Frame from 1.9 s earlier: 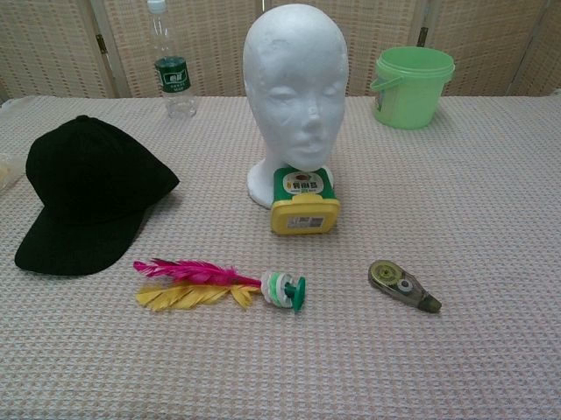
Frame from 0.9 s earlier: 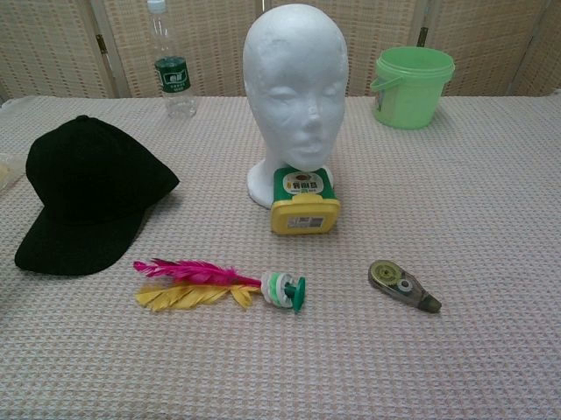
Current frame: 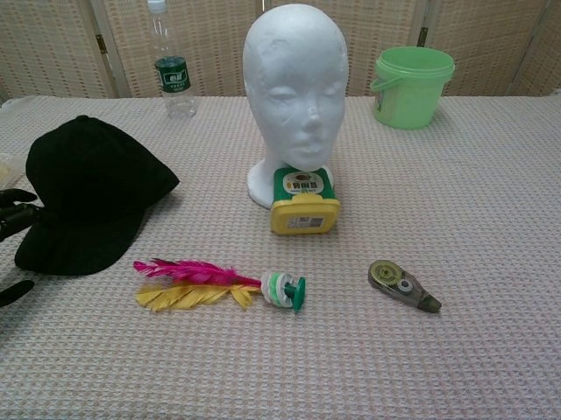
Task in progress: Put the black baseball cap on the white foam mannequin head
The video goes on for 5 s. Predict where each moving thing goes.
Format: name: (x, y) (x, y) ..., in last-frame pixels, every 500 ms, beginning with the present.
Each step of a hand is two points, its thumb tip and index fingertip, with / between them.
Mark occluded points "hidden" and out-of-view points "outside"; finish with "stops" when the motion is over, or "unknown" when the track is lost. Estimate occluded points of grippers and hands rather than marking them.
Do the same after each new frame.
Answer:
black baseball cap: (92, 194) (92, 194) (95, 194) (98, 191) (99, 189) (102, 184) (103, 169) (101, 163) (95, 152) (66, 134) (27, 119)
five-fingered robot hand: (32, 284)/(57, 220) (47, 285)/(69, 222) (58, 276)/(82, 224) (64, 268)/(88, 224) (66, 265)/(89, 224) (67, 258)/(82, 224) (53, 237)/(60, 217) (37, 213)/(40, 198) outside outside outside

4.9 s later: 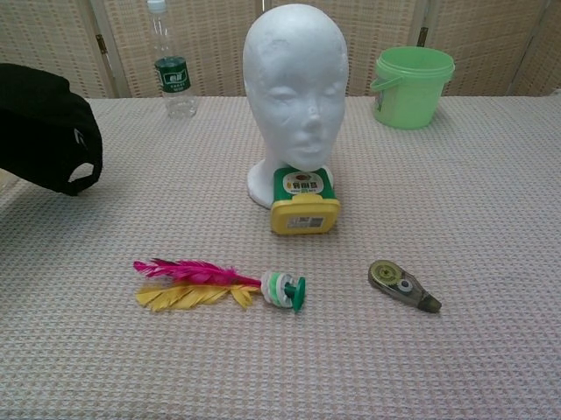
black baseball cap: (26, 125) (30, 93) (38, 49) (61, 6) (111, 0) (179, 0) (220, 0) (251, 0) (274, 0) (289, 0) (293, 0)

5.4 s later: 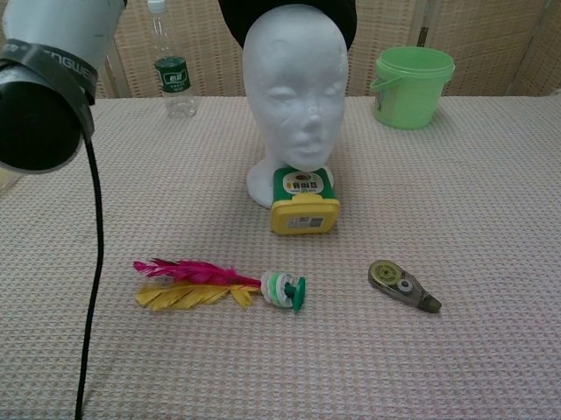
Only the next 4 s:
black baseball cap: (285, 0) (277, 0) (283, 11) (290, 28) (295, 43) (299, 55) stops
five-fingered robot hand: outside outside (253, 9)/(261, 0) (253, 36)/(262, 18) (238, 72)/(259, 29) (215, 106)/(248, 36) (177, 133)/(211, 43) (127, 128)/(152, 42) (22, 113)/(31, 31)

